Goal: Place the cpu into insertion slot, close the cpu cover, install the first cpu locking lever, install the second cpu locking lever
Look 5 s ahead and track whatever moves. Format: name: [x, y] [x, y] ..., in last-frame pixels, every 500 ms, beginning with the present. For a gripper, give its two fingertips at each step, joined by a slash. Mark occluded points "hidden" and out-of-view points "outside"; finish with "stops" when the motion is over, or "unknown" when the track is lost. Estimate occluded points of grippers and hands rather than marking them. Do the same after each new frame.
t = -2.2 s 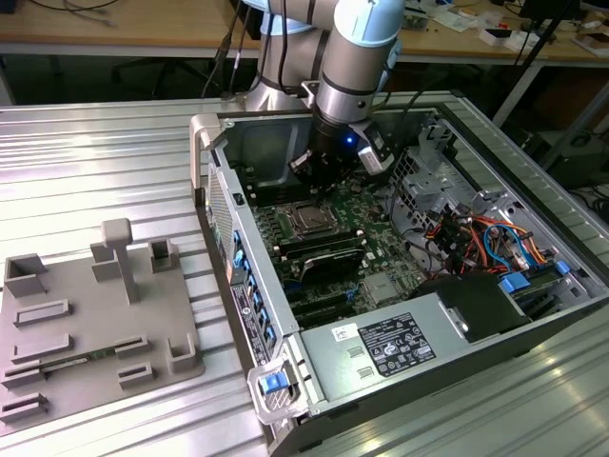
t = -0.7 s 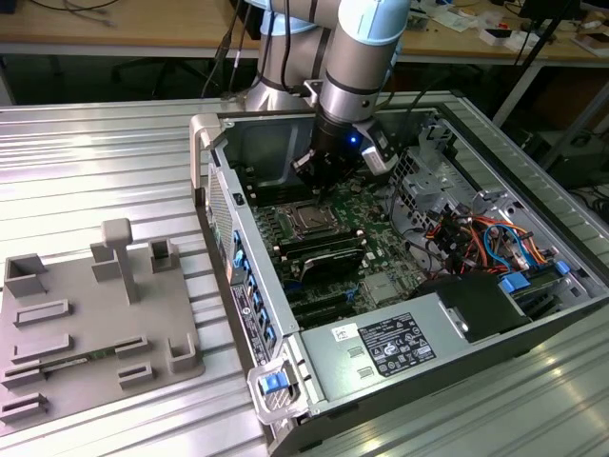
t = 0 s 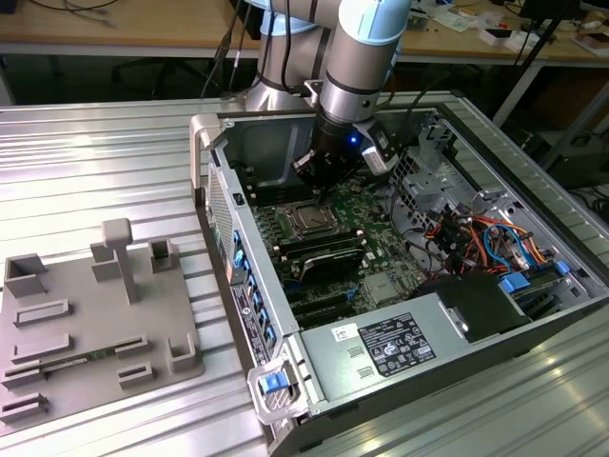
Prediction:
gripper: [322, 195]/[322, 195] [322, 195]/[322, 195] [323, 195]/[323, 195] [325, 195]/[324, 195] [325, 192]/[325, 193] [327, 190]/[326, 190] [329, 195]/[329, 195] [337, 200]/[337, 200] [340, 204]/[339, 205] [344, 210]/[343, 210] [347, 215]/[347, 215]

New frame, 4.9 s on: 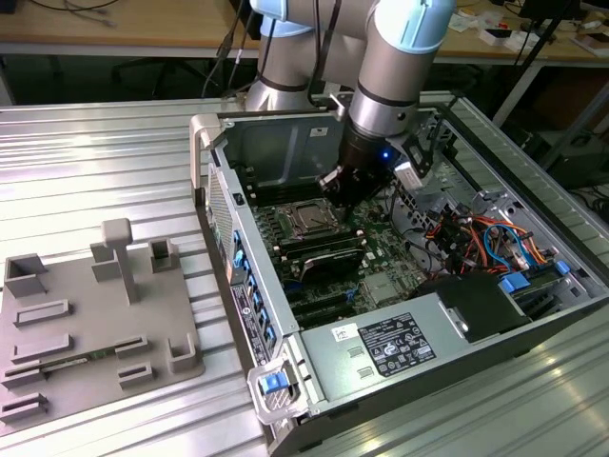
gripper: [346, 214]/[346, 214] [347, 215]/[347, 215] [347, 217]/[347, 217] [344, 219]/[343, 219] [339, 220]/[339, 220] [339, 221]/[338, 221] [336, 221]/[335, 221] [330, 222]/[330, 222] [325, 223]/[324, 223] [316, 225]/[316, 225] [311, 226]/[310, 227]

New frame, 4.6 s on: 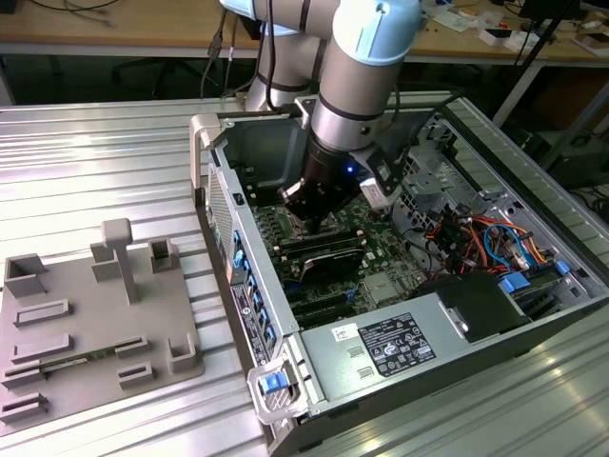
gripper: [315, 226]/[314, 226] [310, 227]/[310, 227] [309, 227]/[309, 227] [309, 227]/[309, 227] [309, 227]/[309, 227] [311, 229]/[311, 229] [309, 229]/[309, 229] [305, 230]/[304, 230] [303, 232]/[303, 232] stops

